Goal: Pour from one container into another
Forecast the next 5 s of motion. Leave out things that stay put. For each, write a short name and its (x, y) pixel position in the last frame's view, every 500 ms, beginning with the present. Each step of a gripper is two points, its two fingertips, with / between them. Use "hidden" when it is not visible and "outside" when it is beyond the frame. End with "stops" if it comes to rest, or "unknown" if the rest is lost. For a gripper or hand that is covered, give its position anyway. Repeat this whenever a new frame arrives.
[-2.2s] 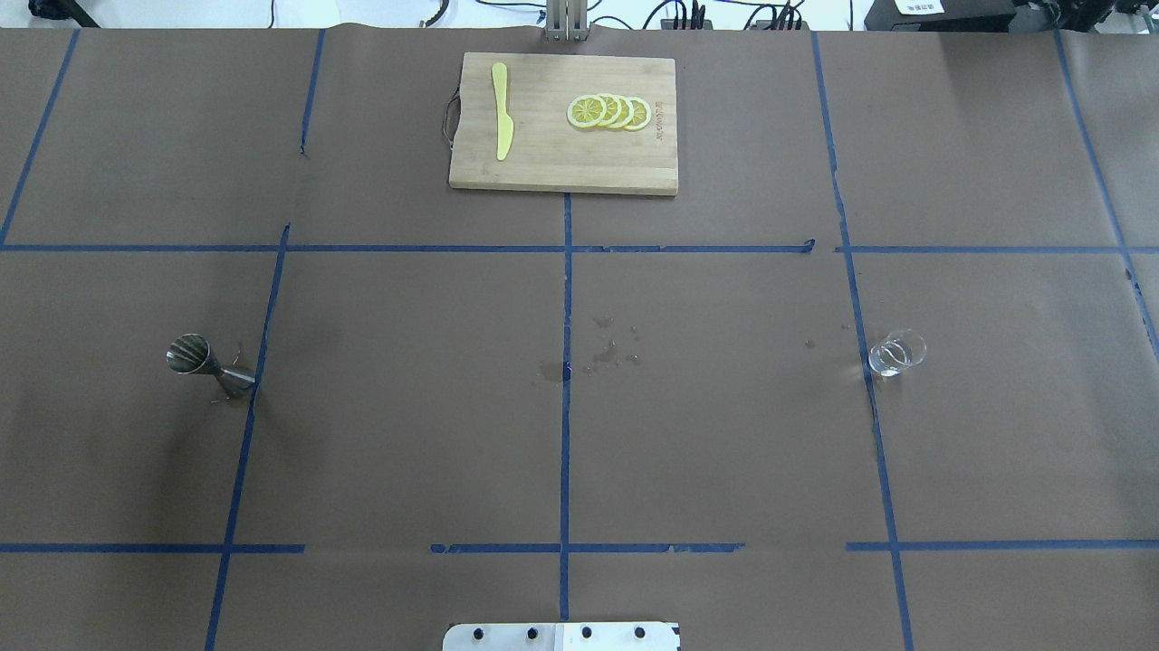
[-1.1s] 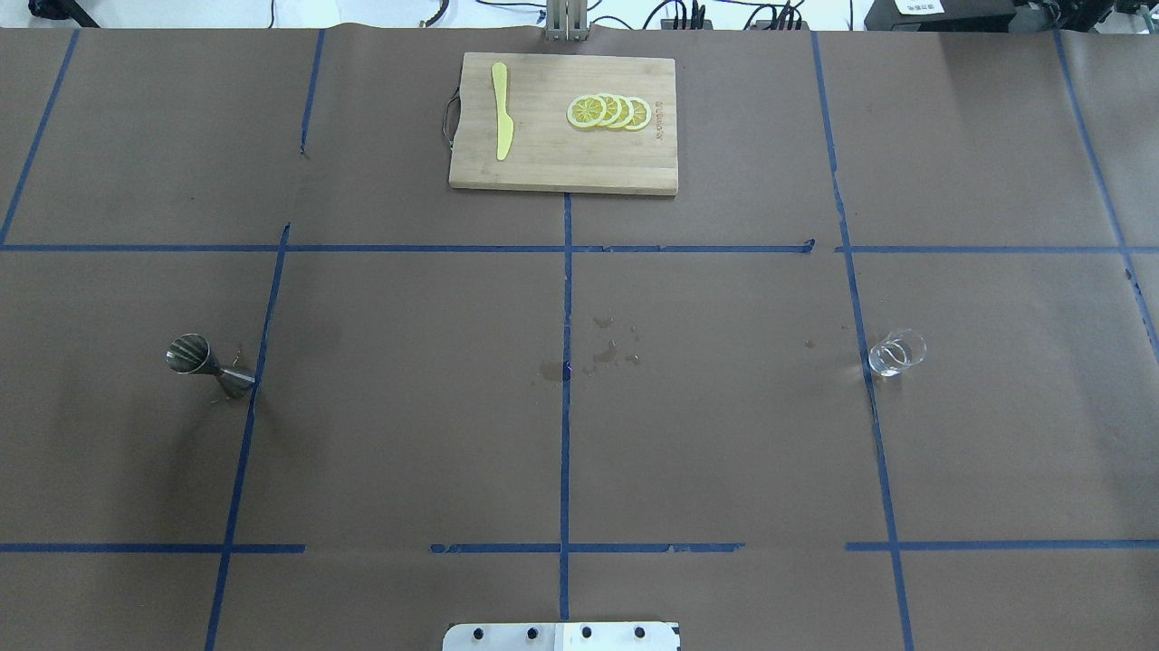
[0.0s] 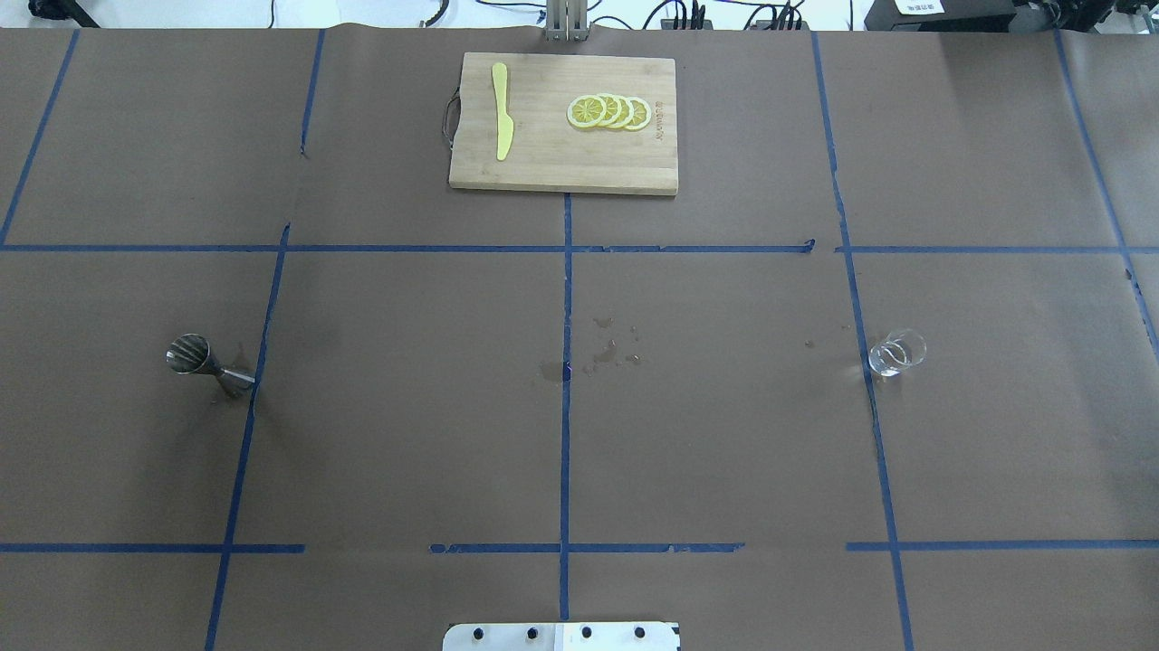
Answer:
robot's left gripper: outside outside (5, 123)/(67, 155) (89, 172)/(166, 190) (106, 251)/(187, 254) (117, 307)/(195, 305) (132, 322)/(209, 321) (158, 333)/(233, 333) (171, 349)/(243, 349) (186, 357)/(253, 357) (197, 357)/(251, 357)

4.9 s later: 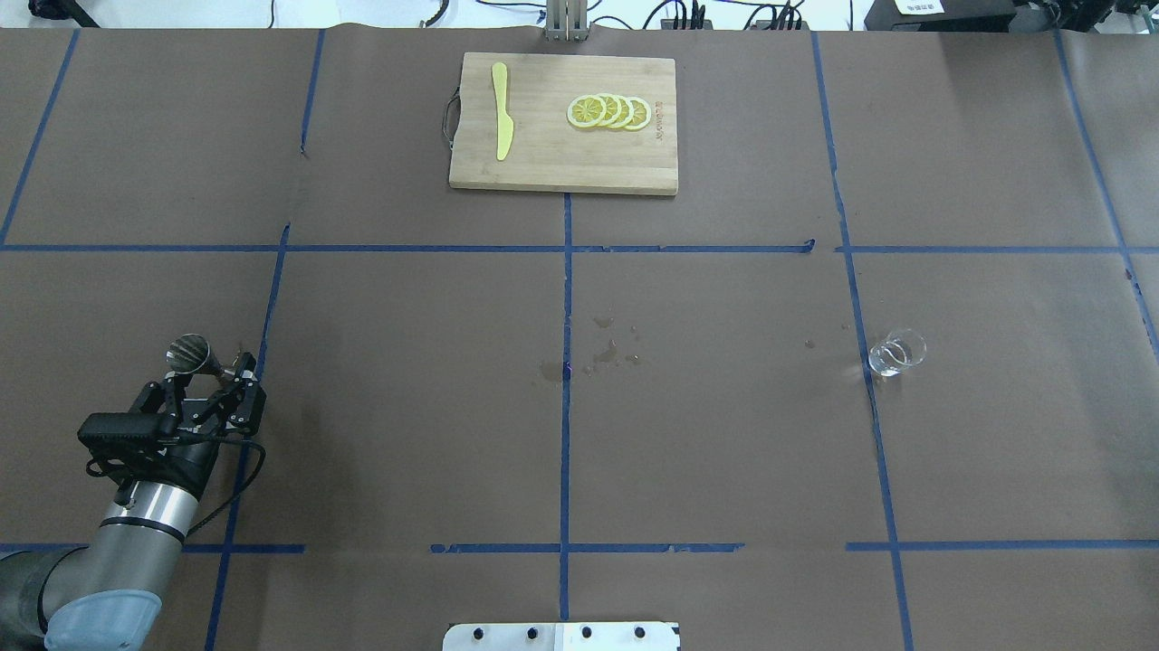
steel jigger: (210, 365) (209, 365) (205, 364) (200, 356) (199, 347) (282, 351) (401, 286) (492, 201) (557, 169) (592, 148) (578, 143)
robot's left gripper: (196, 356)/(252, 357) (195, 358)/(247, 359) (203, 357)/(239, 357) (211, 351)/(226, 350) (214, 340)/(230, 342) (297, 340)/(311, 347) (426, 286)/(437, 298) (512, 211)/(520, 226) (606, 177)/(611, 194) (603, 158)/(605, 176) (590, 155)/(592, 173)
robot's right gripper: outside outside outside outside outside outside outside outside outside outside (1053, 261)/(1127, 266)

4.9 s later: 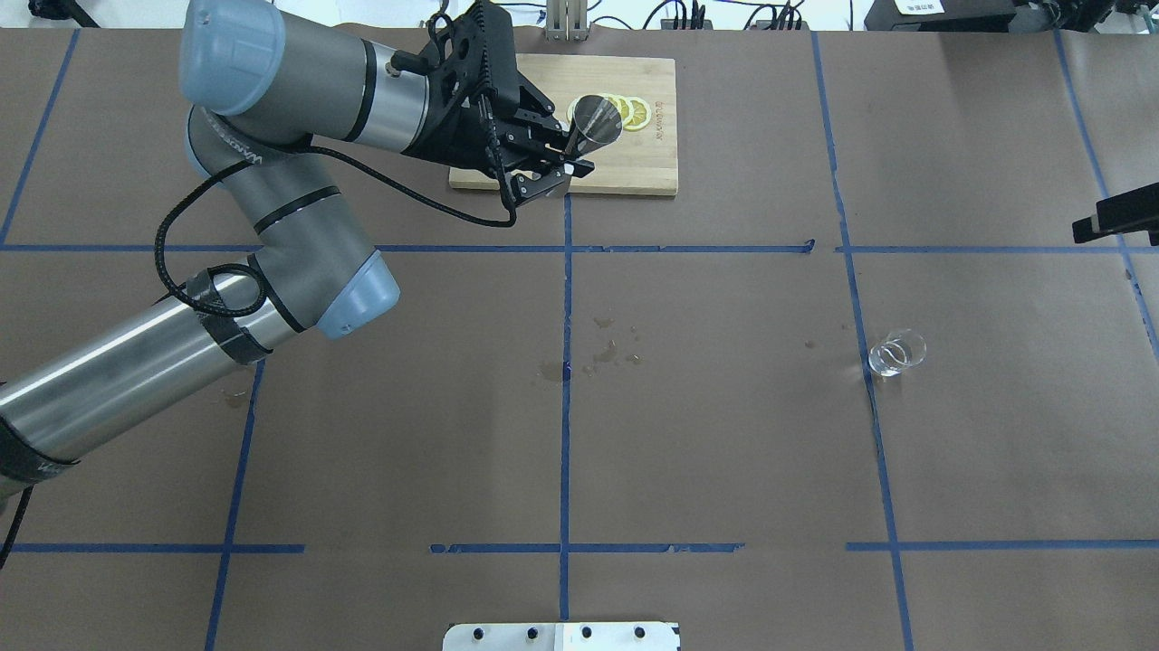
steel jigger: (581, 143) (569, 143) (559, 143) (553, 145) (549, 147) (546, 149) stops
robot's left gripper: (593, 154)/(596, 172) (583, 154)/(585, 172) (573, 154)/(575, 172) (566, 156)/(569, 174) (564, 157)/(566, 175) (559, 160)/(562, 178) stops
robot's right gripper: (1080, 246)/(1150, 250) (967, 305)/(1049, 317) (896, 335)/(976, 349) (868, 354)/(945, 364) (881, 366)/(953, 371) (877, 375)/(947, 379) (862, 378)/(930, 381) (867, 373)/(936, 376) (879, 356)/(948, 361) (871, 348)/(940, 354) (869, 345)/(919, 349)

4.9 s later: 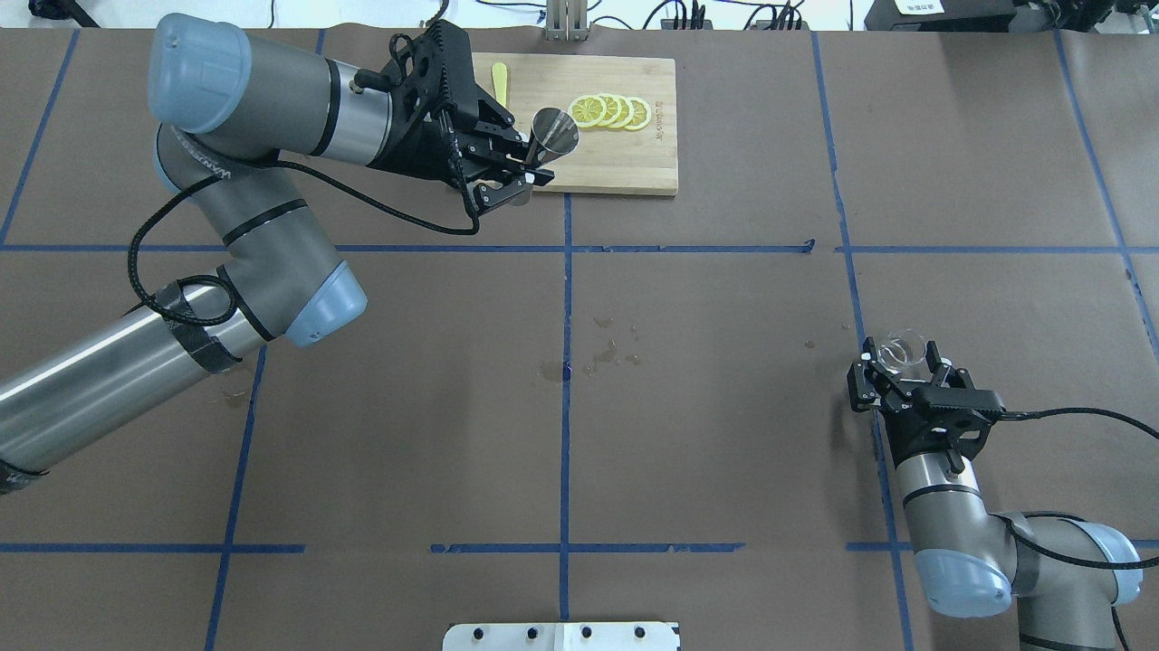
steel jigger: (540, 152) (536, 154) (534, 156) (534, 156) (534, 156) (534, 156) (519, 159) (515, 159) (521, 166) (528, 172) (533, 178)
small clear glass cup: (896, 353) (895, 352) (894, 347) (896, 329) (902, 297) (842, 262) (805, 191) (757, 135) (732, 121) (707, 109) (683, 116)
robot's left gripper: (553, 163)/(556, 181) (550, 165)/(553, 182) (547, 167)/(549, 184) (547, 167)/(549, 184) (547, 166)/(550, 184) (547, 165)/(549, 183) (533, 170)/(536, 187) (531, 169)/(534, 186) (537, 175)/(540, 192) (542, 182)/(545, 200) (554, 191)/(557, 208)
robot's right gripper: (868, 347)/(929, 352) (868, 344)/(911, 348) (871, 340)/(907, 343) (866, 321)/(902, 323) (876, 290)/(914, 287) (818, 257)/(858, 247) (783, 196)/(826, 182) (736, 138)/(784, 120) (703, 114)/(752, 91) (678, 106)/(724, 80) (659, 112)/(701, 85)

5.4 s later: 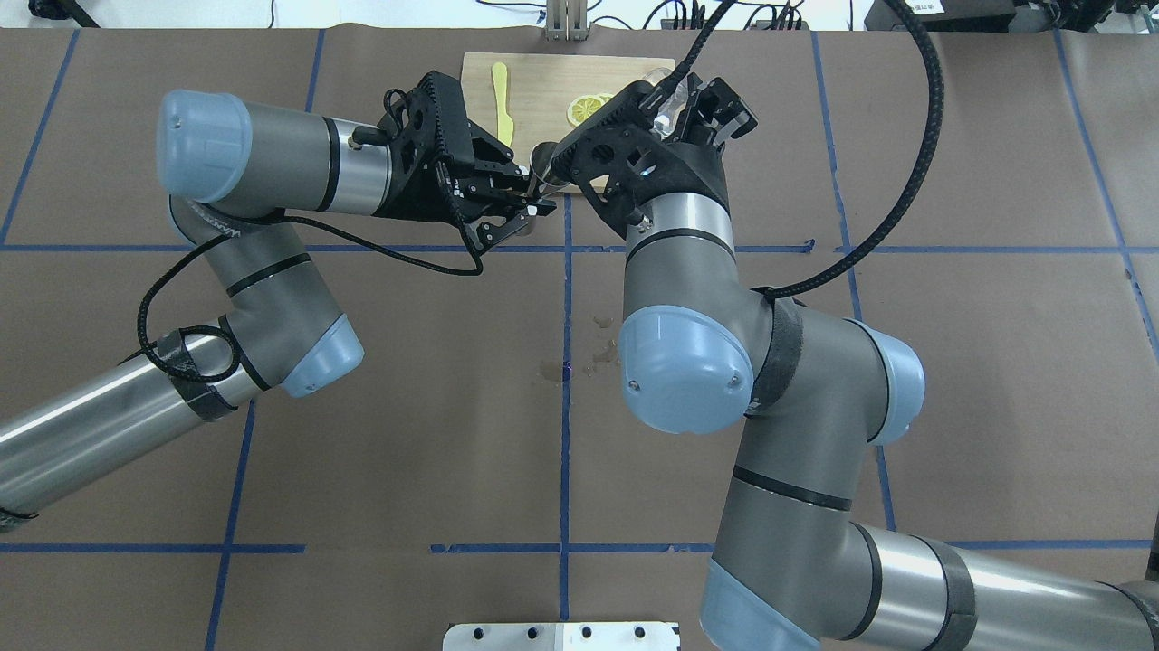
small clear glass cup: (663, 121) (635, 137) (624, 136) (616, 132) (608, 126) (601, 118) (594, 114) stops
robot's right gripper: (660, 115)/(700, 85) (637, 140)/(674, 108) (630, 143)/(664, 108) (629, 143)/(661, 107) (618, 129)/(649, 91) (617, 128)/(647, 91) (605, 121)/(634, 83) (606, 123)/(632, 84) stops

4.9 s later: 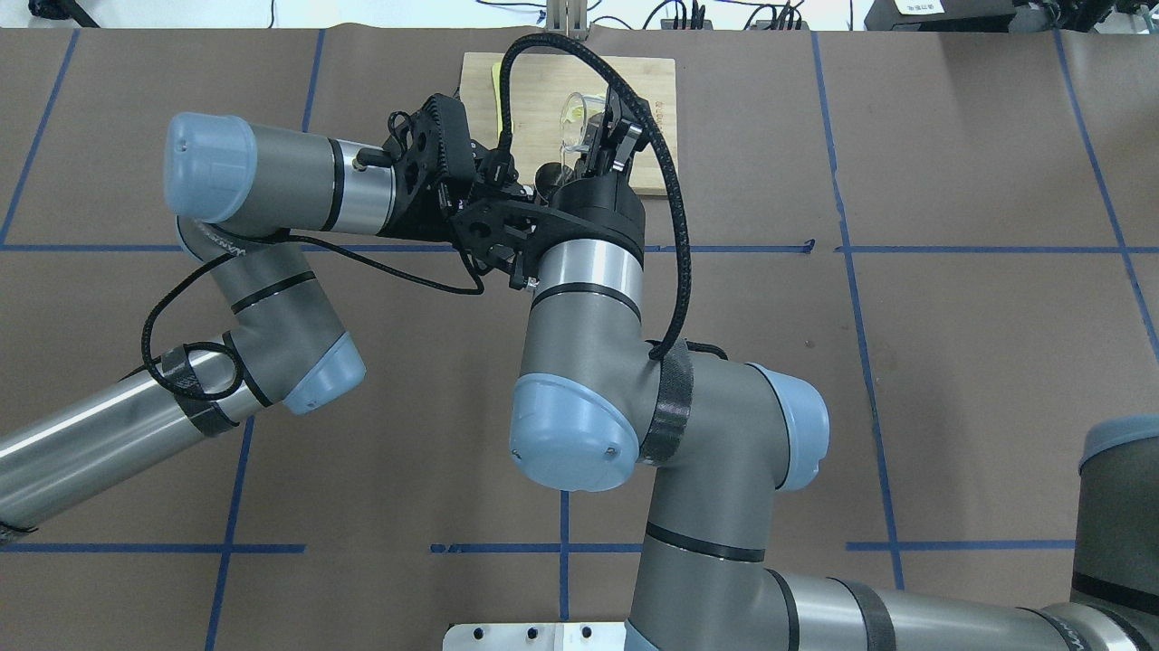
small clear glass cup: (589, 119) (589, 120) (589, 122) (589, 126) (585, 124) (576, 114) (611, 113) (659, 127) (734, 173) (854, 237) (879, 298)
robot's right gripper: (604, 130)/(626, 90) (605, 129)/(627, 89) (604, 129)/(625, 89) (605, 133)/(625, 93) (602, 132)/(621, 92) (587, 119)/(618, 81) (588, 125)/(637, 95) (640, 135)/(693, 115) (705, 177)/(753, 175) (832, 237)/(873, 237) (850, 293)/(887, 292)

